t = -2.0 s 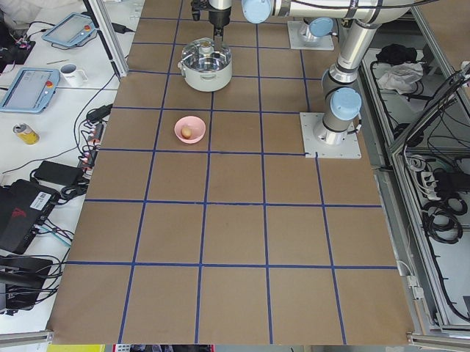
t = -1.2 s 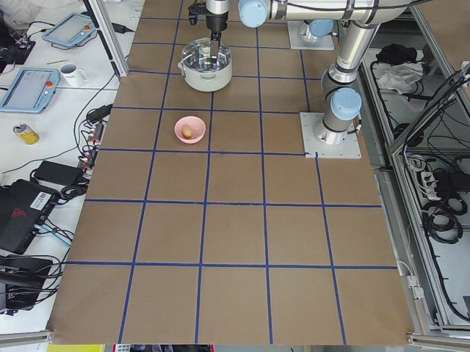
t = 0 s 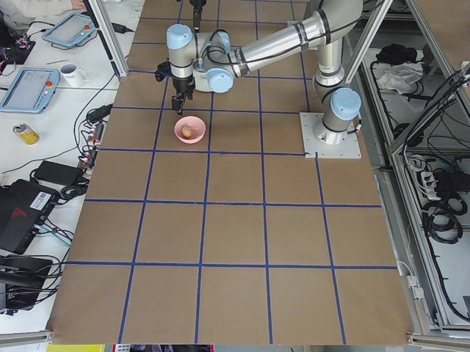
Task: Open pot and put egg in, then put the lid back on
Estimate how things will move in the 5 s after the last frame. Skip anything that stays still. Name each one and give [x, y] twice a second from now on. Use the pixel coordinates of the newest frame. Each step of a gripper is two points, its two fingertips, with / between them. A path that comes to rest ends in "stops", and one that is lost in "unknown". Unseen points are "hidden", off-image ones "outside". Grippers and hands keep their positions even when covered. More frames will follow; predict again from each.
brown egg: [187, 132] [187, 132] [187, 132] [187, 132] [187, 132] [189, 131] [193, 129] [192, 122] [190, 112] [188, 103] [196, 79]
glass pot lid: [206, 54] [206, 54] [206, 54] [205, 47] [203, 41] [202, 29] [201, 6] hidden hidden hidden hidden
robot's left gripper: [180, 114]/[190, 100] [174, 114]/[186, 102] [177, 122]/[190, 110] [180, 129]/[192, 117] [185, 133]/[197, 120] [188, 136]/[199, 123] [189, 137]/[199, 125] [192, 135]/[197, 129] [191, 133]/[196, 127] [191, 115]/[195, 109] [199, 79]/[203, 73]
robot's right gripper: [198, 35]/[201, 24] [201, 47]/[204, 36] [206, 52]/[208, 41] [209, 54]/[210, 45] [209, 51]/[209, 45] [205, 26]/[206, 21] outside outside stops

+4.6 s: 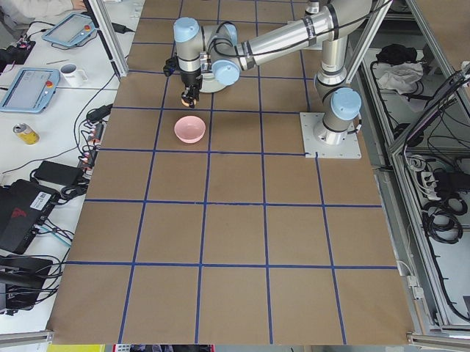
brown egg: [187, 101] [198, 74] [206, 55] [205, 59] [204, 63] [206, 63] [210, 61] [214, 60] stops
glass pot lid: hidden hidden hidden hidden hidden hidden hidden hidden [203, 7] [202, 23] [202, 39]
robot's left gripper: [192, 110]/[196, 104] [201, 73]/[204, 68] [211, 59]/[213, 54] [207, 63]/[209, 58] [209, 68]/[211, 63] [212, 67]/[214, 61] [211, 66]/[214, 58] [207, 54]/[211, 43] [219, 48]/[220, 36] [228, 54]/[227, 40] [227, 62]/[225, 47]
robot's right gripper: outside outside outside outside outside outside outside outside outside [209, 17]/[207, 12] [208, 37]/[206, 31]

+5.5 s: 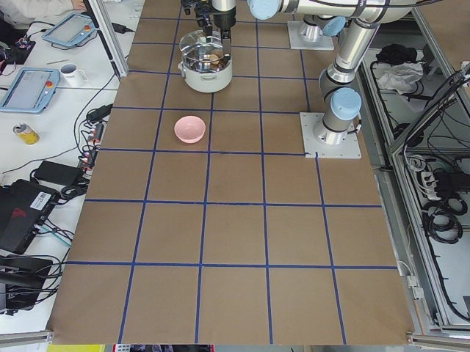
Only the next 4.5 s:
robot's left gripper: [227, 59]/[226, 44] [221, 56]/[222, 41] [221, 56]/[222, 41] [220, 58]/[221, 43] [219, 61]/[219, 46] [216, 59]/[217, 44] stops
robot's right gripper: [210, 43]/[208, 37] [211, 47]/[208, 41] [210, 50]/[208, 45] [210, 51]/[208, 46] [210, 52]/[208, 46] [211, 52]/[208, 47] [211, 52]/[207, 46] [211, 42]/[206, 32] [210, 14]/[208, 4] outside

